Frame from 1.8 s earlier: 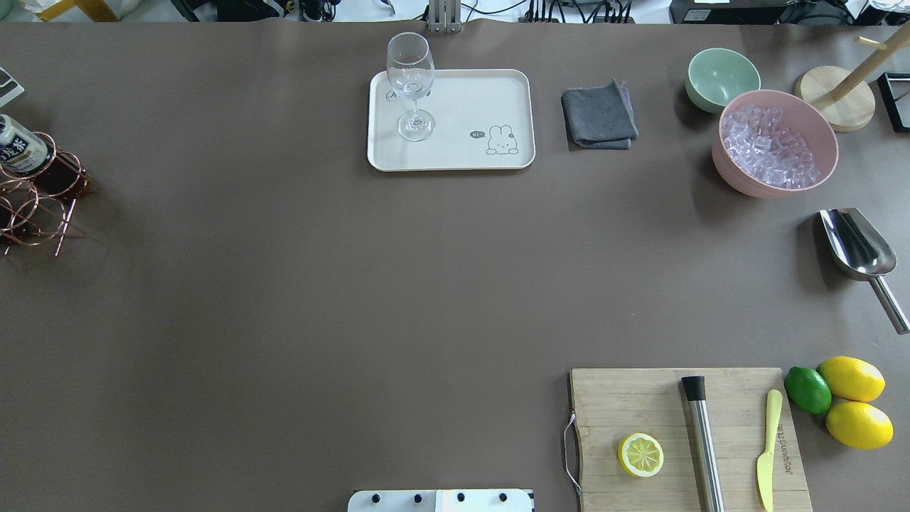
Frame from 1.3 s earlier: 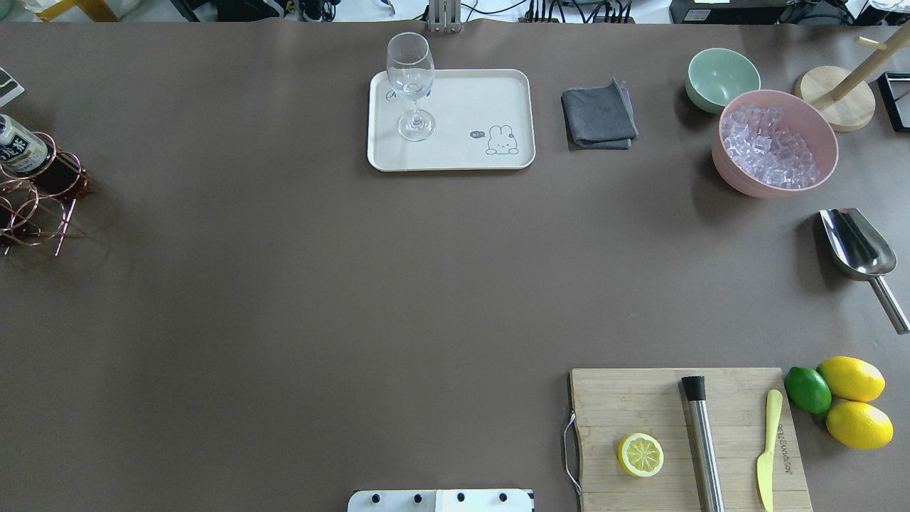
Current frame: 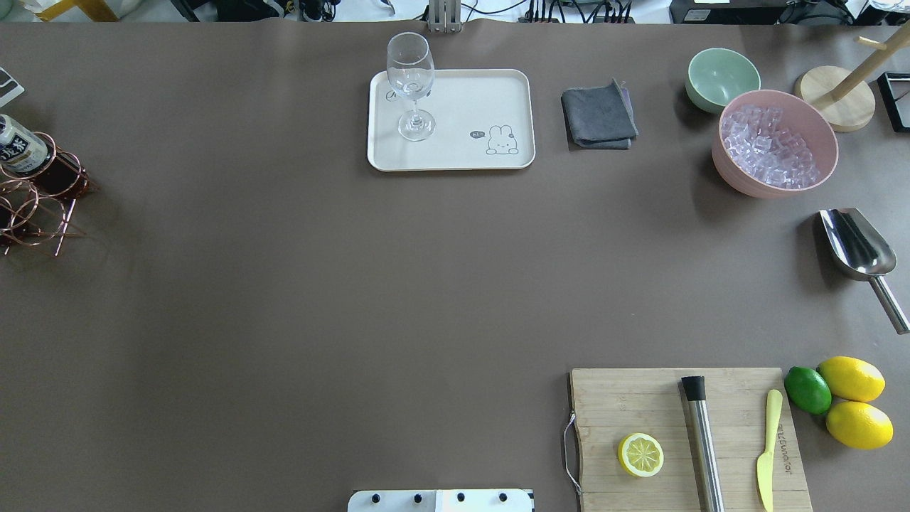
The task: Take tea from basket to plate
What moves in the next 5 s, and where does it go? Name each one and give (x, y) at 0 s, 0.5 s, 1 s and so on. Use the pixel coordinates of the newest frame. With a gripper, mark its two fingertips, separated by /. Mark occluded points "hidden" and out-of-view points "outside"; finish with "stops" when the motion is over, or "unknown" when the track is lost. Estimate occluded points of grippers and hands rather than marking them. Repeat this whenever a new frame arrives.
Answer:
copper wire basket: (23, 196) (23, 196) (23, 196) (20, 199) (18, 201) (23, 195) (48, 182) (148, 158) (238, 186) (317, 199) (385, 232)
tea bottle with blue-print label: (28, 156) (28, 156) (28, 156) (26, 158) (23, 160) (33, 148) (70, 128) (201, 105) (297, 140) (370, 148) (437, 184)
tea bottle with white cap: (0, 219) (0, 219) (0, 219) (0, 224) (0, 230) (1, 224) (24, 207) (137, 169) (235, 201) (316, 213) (386, 244)
tea bottle with white cap: hidden hidden hidden hidden hidden hidden hidden (67, 117) (163, 148) (243, 168) (317, 196)
left gripper: outside outside outside outside outside outside outside outside (155, 73)/(146, 47) (249, 96)/(242, 69) (355, 144)/(351, 120)

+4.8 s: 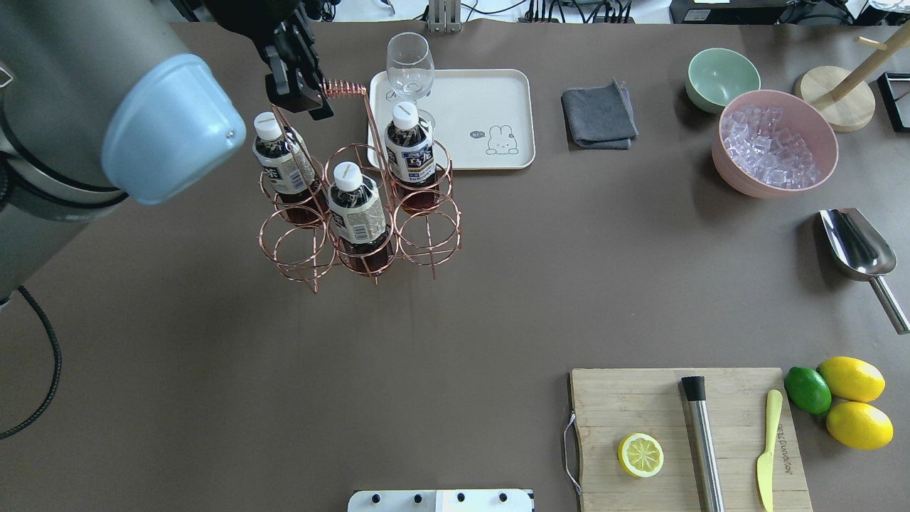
copper wire basket: (358, 206) (414, 259) (436, 258) (441, 271) (447, 288) (449, 279) (453, 288) stops
tea bottle with blue-print label: (412, 158) (464, 210) (485, 213) (492, 225) (499, 248) (502, 234) (505, 246) stops
tea bottle with white cap: (360, 218) (414, 271) (436, 273) (443, 285) (448, 305) (451, 293) (453, 304) stops
tea bottle with white cap: (290, 169) (345, 223) (366, 224) (373, 234) (381, 254) (384, 241) (387, 251) stops
left gripper: (323, 112)/(318, 87) (389, 177)/(386, 154) (414, 195)/(411, 172) (423, 208)/(421, 184) (431, 221)/(428, 197) (441, 232)/(438, 206) (443, 237)/(441, 212) (439, 241)/(438, 215) stops
right gripper: outside outside outside outside outside outside (900, 169)/(896, 154) (875, 138)/(869, 129) (846, 123)/(841, 113) (832, 125)/(826, 115) (823, 130)/(817, 119)

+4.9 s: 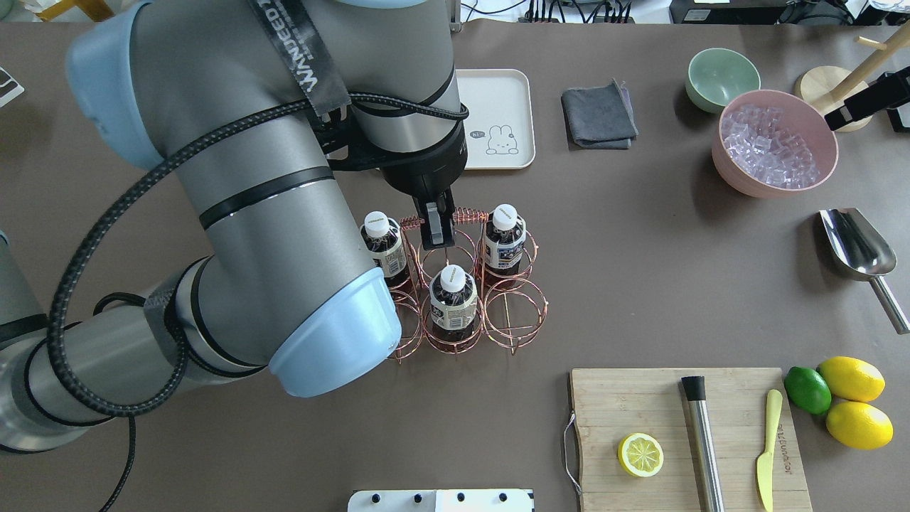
right gripper: (832, 128)/(826, 117) (793, 137)/(787, 127) (699, 171)/(693, 159) (595, 228)/(582, 214) (540, 255)/(524, 241) (528, 259)/(512, 244) (525, 262)/(508, 245) (524, 264)/(507, 247) (522, 268)/(504, 251) (519, 272)/(500, 255) (517, 275)/(498, 256)

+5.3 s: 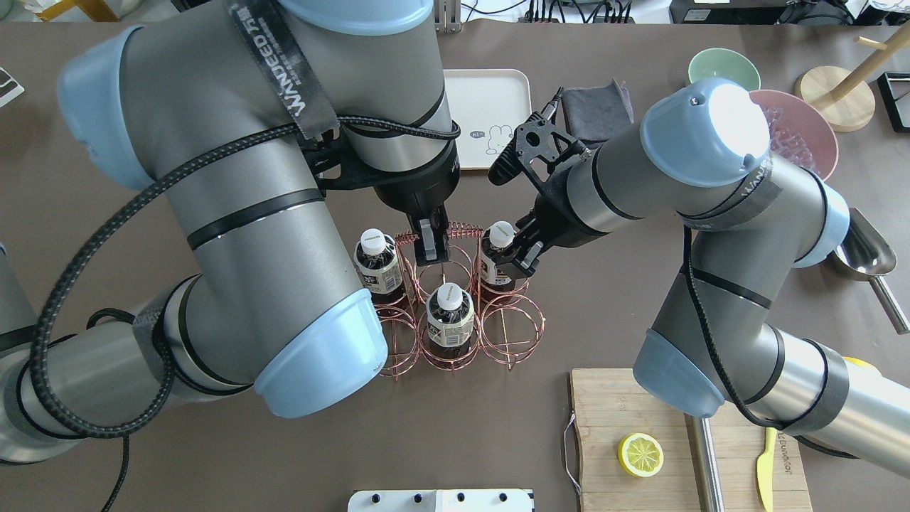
right gripper: (516, 276)/(496, 256) (515, 274)/(493, 253) (514, 272)/(490, 250) (513, 272)/(489, 249) (513, 272)/(489, 249) (517, 273)/(492, 250) (524, 272)/(498, 248) (533, 267)/(506, 242) (539, 262)/(511, 238) (541, 259)/(513, 236) (550, 253)/(519, 230)

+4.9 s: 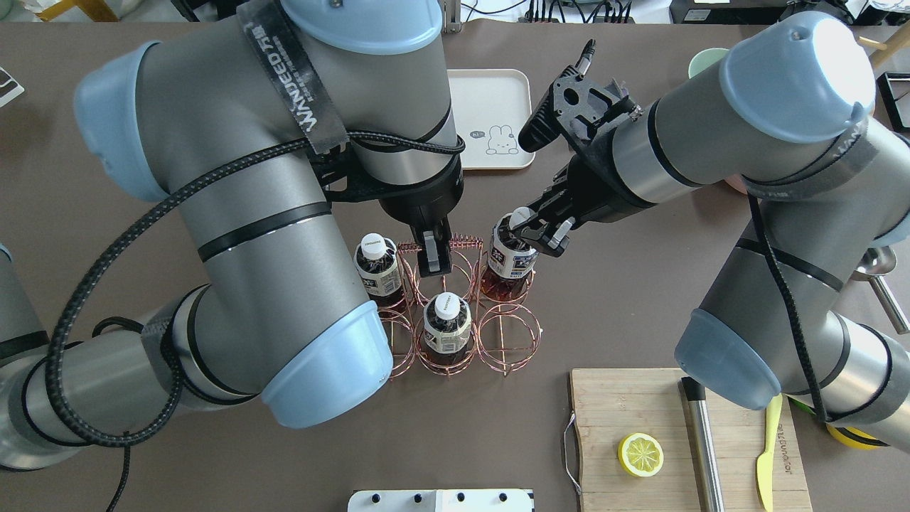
copper wire basket: (446, 309) (446, 309) (446, 309) (446, 309) (446, 309) (444, 303) (417, 285) (379, 262) (314, 259) (223, 267) (130, 276)
tea bottle with blue-print label: (512, 255) (515, 253) (520, 243) (528, 221) (536, 206) (542, 149) (534, 113) (520, 89) (506, 71) (498, 72) (492, 77)
tea bottle with white cap: (446, 331) (446, 331) (446, 331) (446, 331) (446, 331) (444, 325) (416, 306) (378, 284) (311, 281) (208, 287) (101, 292)
tea bottle with white cap: (380, 273) (380, 273) (380, 273) (380, 273) (380, 273) (375, 272) (345, 258) (306, 238) (242, 227) (157, 224) (69, 221)
left gripper: (435, 273)/(434, 245) (435, 273)/(434, 245) (435, 273)/(434, 245) (435, 273)/(434, 245) (435, 273)/(434, 245) (421, 268)/(421, 239) (373, 241)/(375, 214) (314, 206)/(317, 181) (219, 208)/(225, 184) outside outside
right gripper: (549, 253)/(518, 230) (556, 250)/(523, 228) (565, 236)/(531, 214) (577, 204)/(541, 186) (587, 183)/(552, 167) (573, 115)/(548, 103) (554, 72)/(534, 64) (535, 46)/(518, 39) (518, 28)/(503, 22) (508, 32)/(493, 25) (500, 39)/(485, 31)

